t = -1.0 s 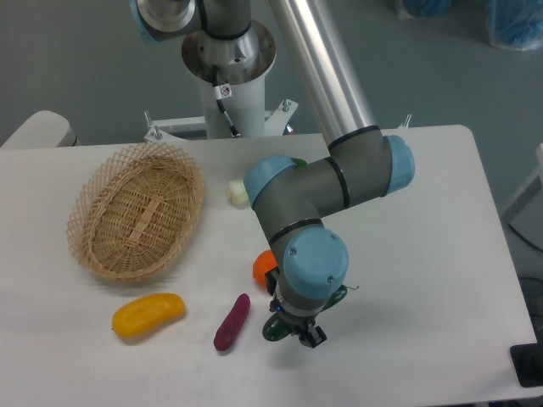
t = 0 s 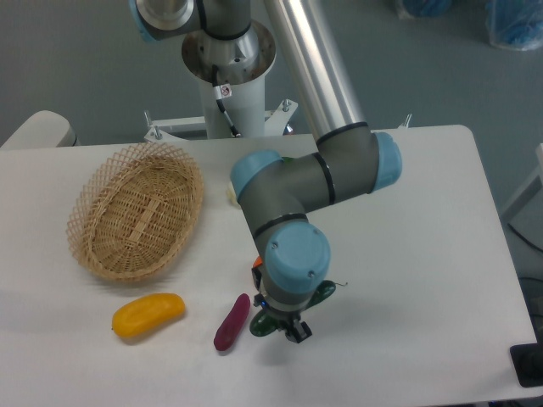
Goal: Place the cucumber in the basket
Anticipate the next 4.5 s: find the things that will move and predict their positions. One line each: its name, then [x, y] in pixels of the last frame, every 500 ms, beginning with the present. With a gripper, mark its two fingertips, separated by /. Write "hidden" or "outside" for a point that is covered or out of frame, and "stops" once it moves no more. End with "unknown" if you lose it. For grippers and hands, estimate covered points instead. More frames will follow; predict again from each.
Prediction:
dark green cucumber: [293, 308] [255, 270] [203, 213] [159, 190] [141, 206] [142, 225] [146, 227] stops
gripper: [282, 322]/[277, 315] [240, 284]/[236, 277] [187, 214]/[182, 207] [142, 190]/[137, 185] [125, 224]/[118, 218] [142, 240]/[111, 210] [167, 251]/[132, 222] [234, 277]/[202, 243] [307, 291]/[280, 253] [358, 279]/[332, 240]

